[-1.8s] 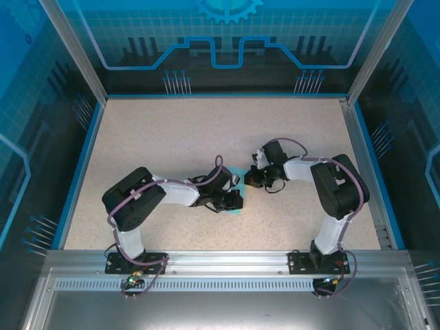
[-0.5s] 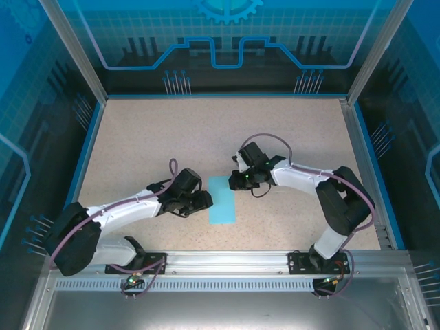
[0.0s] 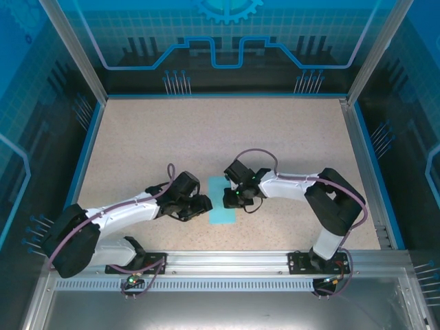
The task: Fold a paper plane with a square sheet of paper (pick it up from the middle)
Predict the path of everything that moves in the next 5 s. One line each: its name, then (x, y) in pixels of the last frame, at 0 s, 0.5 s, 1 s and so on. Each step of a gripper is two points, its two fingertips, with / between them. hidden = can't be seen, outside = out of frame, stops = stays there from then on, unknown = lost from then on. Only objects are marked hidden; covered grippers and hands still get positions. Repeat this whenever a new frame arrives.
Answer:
robot's left gripper: (198, 213)/(209, 208) (197, 213)/(206, 208) (197, 214)/(207, 209) (197, 218)/(210, 212) (198, 218)/(212, 212) (199, 218)/(213, 212) (202, 217)/(216, 210) (203, 213)/(217, 208) (208, 199)/(222, 196) (206, 207)/(219, 204) (211, 207)/(219, 205)
robot's right gripper: (227, 205)/(229, 205) (221, 211)/(222, 211) (222, 189)/(226, 190) stops

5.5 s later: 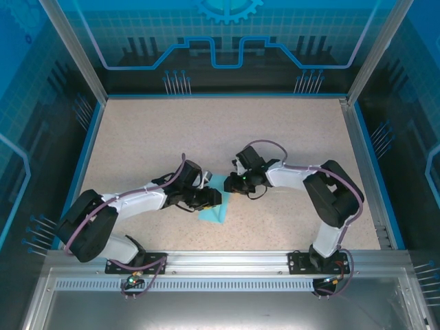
robot's right gripper: (225, 190)/(230, 191) (222, 199)/(227, 199) (219, 201)/(223, 201) (220, 202)/(221, 203) (224, 202)/(225, 202) stops

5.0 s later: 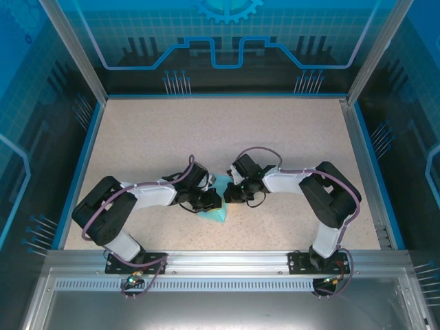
robot's right gripper: (226, 201)/(227, 201) (225, 201)/(227, 201) (225, 201)/(226, 201) (225, 201)/(226, 201) (227, 198)/(229, 198) (224, 200)/(226, 200) (225, 202)/(226, 202) (225, 202)/(227, 202) (225, 202)/(226, 202) (221, 199)/(222, 199) (219, 216)/(220, 216)

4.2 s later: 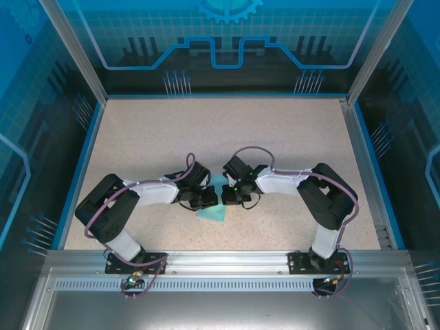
robot's right gripper: (225, 202)/(226, 202) (221, 210)/(223, 209) (219, 216)/(220, 216) (223, 218)/(224, 218) (224, 219)/(225, 219) (222, 218)/(223, 218) (225, 222)/(225, 222) (219, 215)/(219, 215) (223, 219)/(223, 218) stops

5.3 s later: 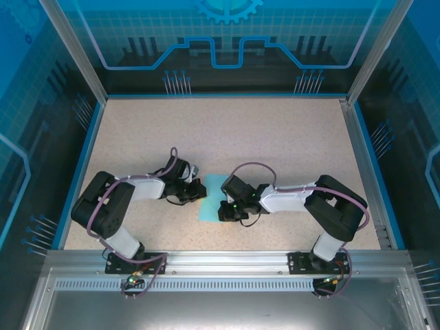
robot's left gripper: (205, 196)/(206, 195) (199, 186)/(199, 185) (207, 197)/(208, 197) stops
robot's right gripper: (223, 219)/(223, 219) (222, 219)/(223, 219) (222, 219)/(223, 219) (224, 219)/(225, 219) (216, 208)/(216, 207) (212, 204)/(212, 204) (214, 206)/(214, 206) (223, 214)/(223, 214) (222, 213)/(222, 213) (214, 209)/(214, 209) (222, 214)/(222, 214)

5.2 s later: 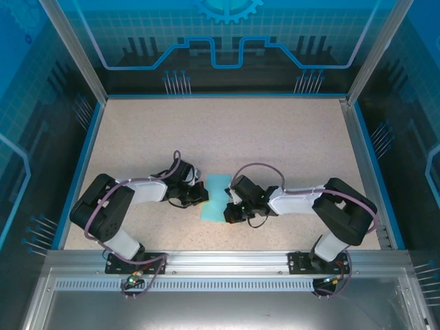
light blue folded paper: (216, 197) (216, 197) (217, 197) (217, 197) (217, 197) (217, 197) (217, 197) (217, 197) (217, 197) (217, 195) (205, 184)
robot's left gripper: (207, 200)/(207, 200) (207, 200)/(207, 200) (208, 200)/(208, 200) (208, 200)/(208, 200) (207, 200)/(210, 198) (201, 191)/(210, 186) (197, 202)/(206, 196) (204, 205)/(211, 200) (211, 201)/(216, 198) (214, 200)/(214, 200) (205, 181)/(205, 181)
robot's right gripper: (226, 218)/(226, 218) (223, 212)/(224, 212) (214, 208)/(214, 208) (223, 218)/(223, 218) (231, 218)/(232, 218) (224, 196)/(231, 197) (222, 197)/(225, 197) (226, 197)/(227, 197) (227, 198)/(228, 198) (229, 188)/(240, 189) (247, 184)/(268, 187)

